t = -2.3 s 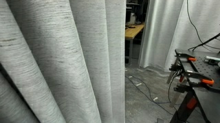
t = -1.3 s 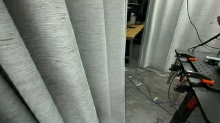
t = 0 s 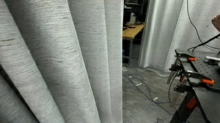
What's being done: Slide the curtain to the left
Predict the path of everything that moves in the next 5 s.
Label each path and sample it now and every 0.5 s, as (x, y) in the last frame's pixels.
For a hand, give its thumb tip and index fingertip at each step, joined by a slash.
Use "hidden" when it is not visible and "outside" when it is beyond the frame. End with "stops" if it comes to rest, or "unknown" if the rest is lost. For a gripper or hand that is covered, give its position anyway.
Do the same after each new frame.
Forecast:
gray fabric curtain: (62, 61) (61, 61) (61, 61) (61, 62) (60, 62) (59, 63) (60, 63) (60, 63) (60, 63) (60, 63) (57, 63)
human hand: (219, 17)/(217, 15) (219, 17)/(217, 15) (218, 19)/(215, 17) (218, 22)/(217, 20) outside outside outside outside outside outside outside

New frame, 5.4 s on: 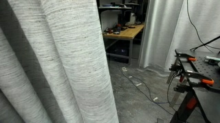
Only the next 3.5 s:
gray fabric curtain: (54, 64) (53, 64) (51, 64) (50, 65) stops

